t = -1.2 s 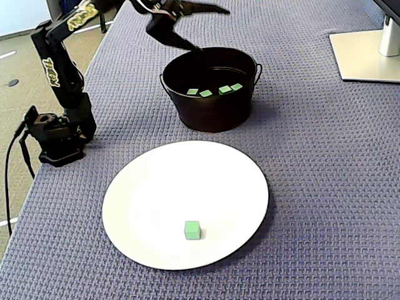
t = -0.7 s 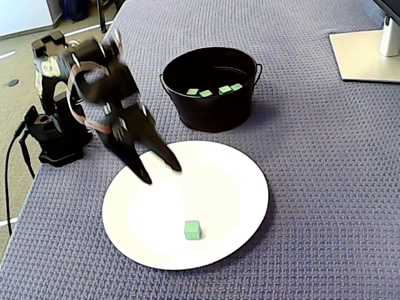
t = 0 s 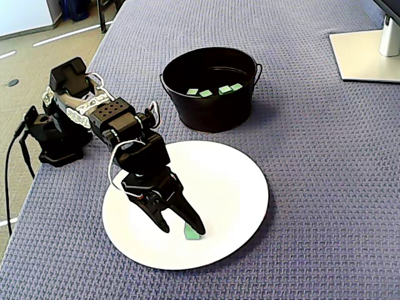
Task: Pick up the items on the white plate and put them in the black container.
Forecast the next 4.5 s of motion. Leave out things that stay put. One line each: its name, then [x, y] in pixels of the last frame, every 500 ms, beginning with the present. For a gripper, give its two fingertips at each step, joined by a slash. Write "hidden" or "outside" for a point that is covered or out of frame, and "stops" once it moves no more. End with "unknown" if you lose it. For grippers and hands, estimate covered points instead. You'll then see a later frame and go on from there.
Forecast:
small green cube: [193, 230] [193, 230] [180, 234] [173, 236] [194, 117] [195, 32] [202, 80] [205, 94] stops
black robot gripper: [168, 232]/[204, 234] [181, 226]/[214, 223] [173, 230]/[195, 231] [167, 231]/[185, 234] [187, 123]/[202, 109] [191, 38]/[200, 24] [188, 68]/[206, 45] [167, 96]/[186, 68] [143, 117]/[158, 88] [118, 137]/[130, 108]

